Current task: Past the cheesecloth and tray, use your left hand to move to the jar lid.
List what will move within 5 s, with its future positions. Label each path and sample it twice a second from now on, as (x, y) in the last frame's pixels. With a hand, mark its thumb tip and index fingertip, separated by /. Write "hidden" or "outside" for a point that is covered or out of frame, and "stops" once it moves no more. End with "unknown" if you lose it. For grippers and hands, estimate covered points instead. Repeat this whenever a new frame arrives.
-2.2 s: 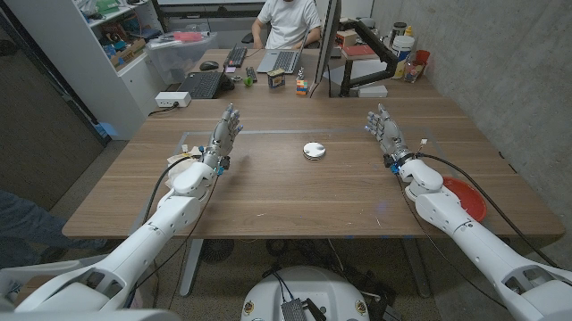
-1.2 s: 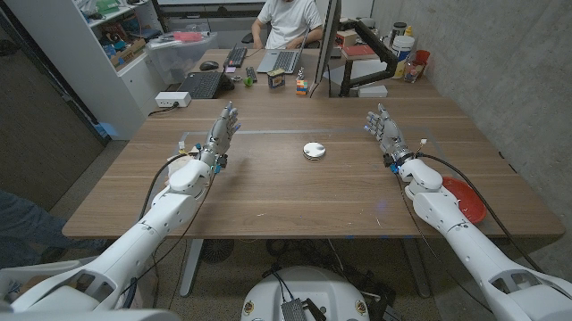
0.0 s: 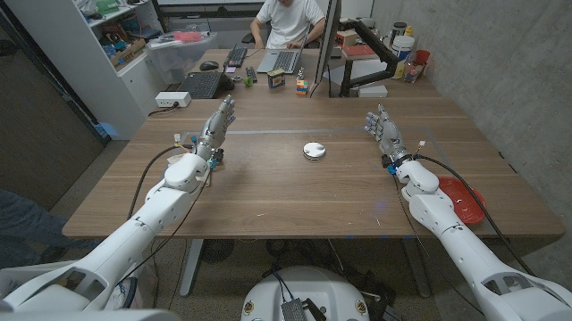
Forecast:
black smartphone: hidden hidden hidden hidden hidden hidden (274, 21) (272, 28) (271, 33) stops
left robot hand: (230, 96)/(233, 102) (231, 93)/(234, 97) (232, 90)/(234, 93) (235, 88)/(236, 90) (238, 88)/(237, 87) (242, 87)/(239, 84) (246, 85)/(243, 82) (253, 84)/(248, 79) (259, 84)/(254, 77) (264, 83)/(259, 76) (273, 84)/(267, 76)
human hand on the left: (263, 46)/(260, 49) (263, 46)/(260, 49) (264, 46)/(261, 49) (263, 46)/(261, 49) (263, 46)/(260, 49) (263, 46)/(260, 49) (267, 40)/(268, 44) (270, 31)/(272, 34) stops
human hand on the right: (289, 44)/(287, 47) (294, 45)/(292, 48) (299, 45)/(297, 49) (300, 45)/(298, 49) (300, 45)/(298, 49) (300, 45)/(298, 49) (284, 23)/(280, 27) (278, 28)/(275, 31) (278, 33)/(274, 36) stops

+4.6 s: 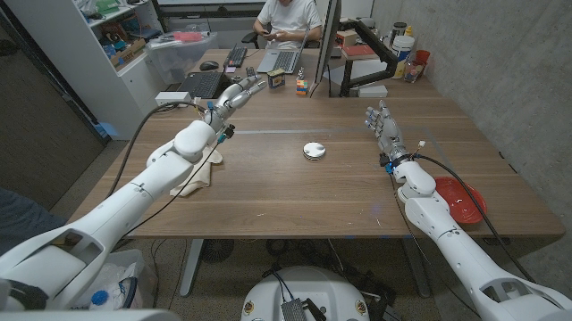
black smartphone: (271, 34) (272, 35) (272, 35) (273, 36) (273, 37) (273, 35) (272, 33) (271, 29) (271, 20) stops
left robot hand: (265, 83)/(260, 76) (274, 84)/(268, 76) (281, 87)/(274, 77) (285, 91)/(278, 79) (290, 94)/(283, 82) (296, 98)/(288, 85) (302, 101)/(295, 87) (307, 106)/(301, 90) (312, 110)/(306, 93) (317, 115)/(311, 97) (319, 121)/(315, 103)
human hand on the left: (273, 34)/(275, 36) (273, 35)/(275, 37) (273, 35)/(276, 37) (272, 36)/(275, 38) (271, 36)/(273, 38) (270, 33)/(271, 36) (269, 31)/(271, 33) (268, 28)/(271, 31) (252, 35)/(251, 38) (245, 42)/(241, 46) (247, 44)/(243, 47)
human hand on the right: (278, 34)/(274, 37) (278, 35)/(275, 37) (279, 35)/(276, 37) (279, 35)/(276, 39) (280, 35)/(277, 38) (280, 34)/(276, 38) (279, 32)/(275, 35) (277, 28)/(273, 31) (276, 21)/(271, 23) stops

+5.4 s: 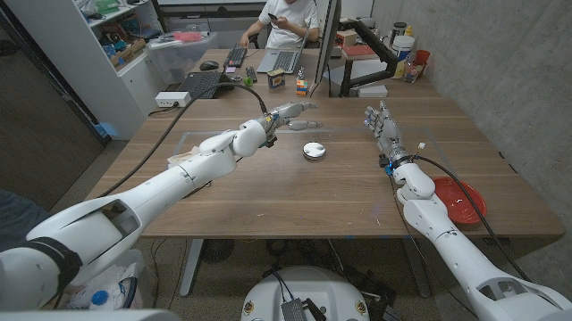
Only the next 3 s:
left robot hand: (321, 125)/(317, 106) (322, 128)/(319, 109) (322, 132)/(321, 112) (322, 134)/(322, 115) (322, 136)/(323, 118) (322, 138)/(324, 120) (322, 142)/(324, 124)
human hand on the left: (248, 44)/(244, 47) (248, 44)/(244, 47) (248, 44)/(244, 47) (248, 44)/(244, 47) (248, 44)/(244, 47) (248, 44)/(244, 47) (255, 28)/(252, 30)

